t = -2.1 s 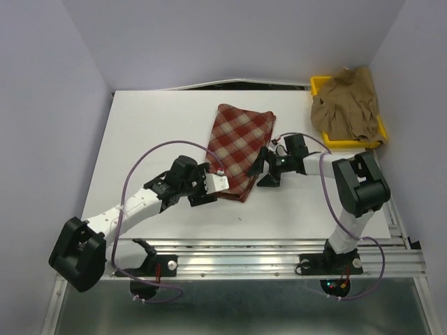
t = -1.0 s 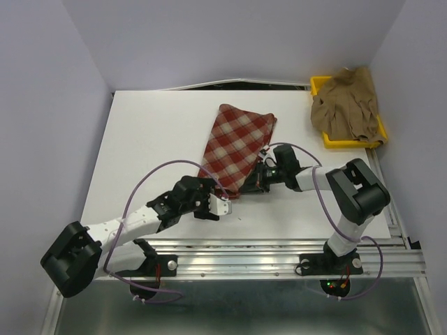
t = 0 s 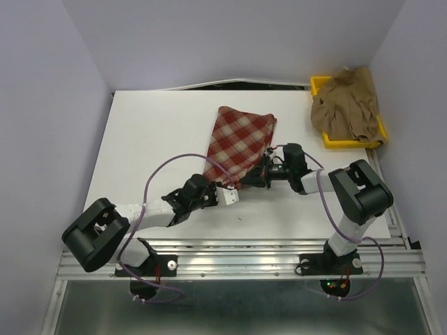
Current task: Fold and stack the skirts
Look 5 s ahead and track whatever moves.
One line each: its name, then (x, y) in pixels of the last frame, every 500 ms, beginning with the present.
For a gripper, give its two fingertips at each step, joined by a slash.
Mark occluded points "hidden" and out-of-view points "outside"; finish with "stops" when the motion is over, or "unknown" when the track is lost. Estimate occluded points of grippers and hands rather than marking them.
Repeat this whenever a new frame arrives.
red plaid skirt: (239, 144) (240, 143) (240, 146) (238, 157) (234, 166) (228, 179) (224, 186) (224, 186) (221, 196) (218, 201) (217, 202)
robot's left gripper: (215, 187)/(216, 193) (218, 183)/(223, 199) (220, 183)/(221, 186) (214, 197)/(215, 200) (213, 199)/(213, 202) (214, 193)/(214, 196) (212, 211)/(211, 213) (216, 198)/(215, 201) (217, 181)/(216, 184) (219, 165)/(213, 185) (185, 131)/(197, 150)
robot's right gripper: (239, 181)/(239, 181) (239, 179)/(239, 179) (242, 179)/(242, 179) (251, 143)/(255, 147) (216, 161)/(221, 163) (200, 198)/(204, 198) (212, 151)/(221, 148) (220, 156)/(223, 154) (217, 182)/(217, 181) (215, 183)/(217, 182) (231, 147)/(238, 144)

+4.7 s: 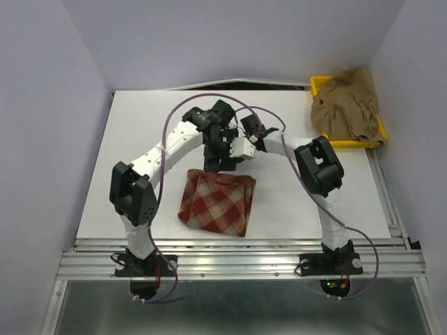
red plaid skirt: (217, 202) (217, 202) (217, 202) (217, 202) (217, 202) (217, 201) (218, 198) (218, 195) (217, 193) (217, 191) (216, 186)
robot's left gripper: (219, 150)/(217, 172) (189, 147)/(202, 163) (194, 171)/(205, 176) (198, 178)/(207, 181) (205, 181)/(205, 181) (208, 173)/(208, 173) (210, 174)/(210, 174) (211, 169)/(211, 169) (199, 153)/(208, 158) (207, 180)/(210, 180) (177, 138)/(195, 144)
robot's right gripper: (219, 169)/(224, 166) (228, 148)/(233, 145) (223, 163)/(227, 161) (222, 172)/(226, 170) (221, 175)/(225, 173) (220, 179)/(222, 177) (223, 174)/(227, 171) (233, 158)/(238, 155) (234, 197)/(237, 197) (233, 196)/(236, 197) (224, 170)/(234, 168)

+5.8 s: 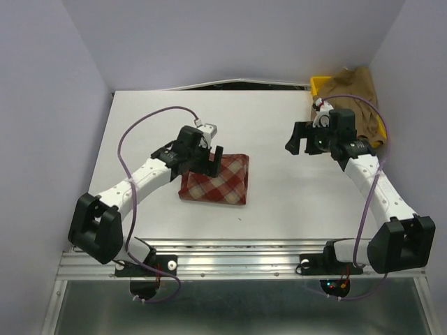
red plaid skirt: (215, 179) (206, 173) (170, 154) (135, 135) stops
brown pleated skirt: (347, 107) (347, 107) (347, 107) (347, 107) (347, 107) (347, 107) (347, 107) (346, 105) (344, 56) (288, 119) (284, 147)
robot's left gripper: (199, 164)/(220, 171) (205, 172)/(225, 175) (146, 150)/(166, 149) (126, 135)/(146, 136) (123, 118)/(144, 123) (168, 100)/(189, 113) (175, 127)/(194, 137) (175, 128)/(194, 137) (169, 122)/(191, 131) (151, 120)/(173, 127) (163, 142)/(181, 153)
robot's right gripper: (285, 146)/(305, 144) (284, 147)/(304, 146) (282, 152)/(300, 151) (280, 154)/(298, 153) (287, 131)/(307, 128) (335, 97)/(354, 100) (335, 106)/(351, 109) (347, 91)/(347, 91) outside (311, 62)/(311, 62) (299, 164)/(305, 162)

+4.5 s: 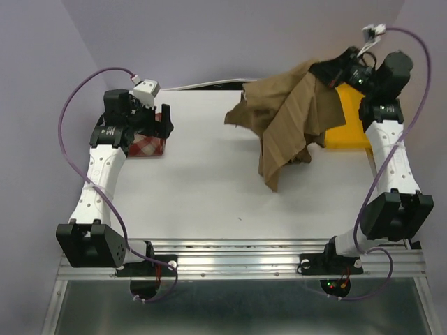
brown pleated skirt: (288, 119) (284, 147) (280, 174) (280, 174) (280, 174) (280, 174) (280, 174) (279, 183) (279, 190) stops
robot's left gripper: (151, 120)/(173, 127) (163, 142)/(181, 153) (171, 147)/(189, 157) (167, 149)/(185, 156) (167, 152)/(185, 158) (167, 152)/(184, 158) (170, 149)/(187, 156) (202, 139)/(215, 149) (220, 153)/(229, 163) (221, 170)/(229, 182) (219, 164)/(219, 164)
robot's right gripper: (311, 62)/(311, 62) (299, 164)/(305, 162) (271, 153)/(285, 138) (256, 178)/(261, 167) (252, 187)/(258, 175) (252, 178)/(258, 166) (254, 161)/(254, 161) (260, 142)/(260, 142) (268, 146)/(268, 146) stops

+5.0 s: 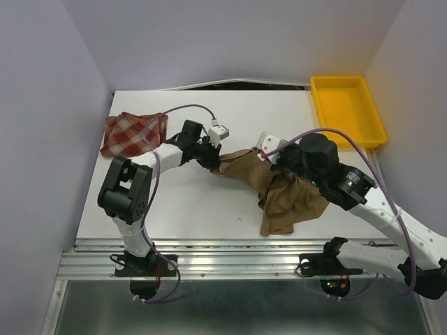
brown pleated skirt: (279, 188) (240, 147) (227, 134) (212, 165) (216, 180) (221, 179) (222, 176) (222, 177) (230, 181) (225, 164) (228, 151)
robot's left gripper: (219, 164)/(219, 164) (188, 94)/(188, 94) (172, 99)/(172, 99) (137, 117)/(137, 117) (166, 122)/(167, 122) (171, 104)/(192, 107) (174, 135)/(189, 140) (186, 164)/(195, 168) (224, 142)/(232, 147) (212, 137)/(225, 147) (201, 179)/(212, 187)
robot's right gripper: (270, 145)/(270, 145) (280, 109)/(280, 109) (278, 109)/(278, 109) (282, 110)/(282, 110) (269, 123)/(269, 123) (284, 125)/(305, 118) (266, 142)/(275, 134) (273, 162)/(277, 158) (274, 207)/(276, 204) (270, 157)/(276, 150) (280, 151)/(288, 142)

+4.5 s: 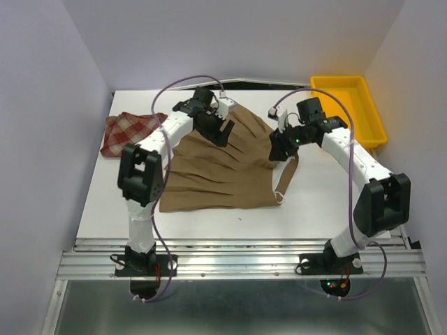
brown pleated skirt: (225, 164) (228, 151) (230, 137) (231, 134) (231, 134) (232, 134) (235, 137) (239, 142) (242, 146) (243, 148) (244, 150)
robot's left gripper: (214, 137)/(227, 147) (201, 180)/(212, 188) (200, 142)/(210, 149) (202, 131)/(216, 144) (235, 167)/(246, 184) (236, 171)/(247, 186) (219, 160)/(224, 164) (214, 179)/(216, 182) (232, 193)/(231, 203) (235, 197)/(230, 207) (229, 204)/(225, 211)
robot's right gripper: (268, 160)/(274, 153) (279, 152)/(287, 142) (290, 174)/(293, 169) (284, 154)/(294, 146) (288, 154)/(298, 148) (294, 150)/(297, 149) (299, 147)/(299, 147) (293, 160)/(293, 160) (298, 182)/(298, 182) (296, 187)/(296, 187) (296, 188)/(296, 188)

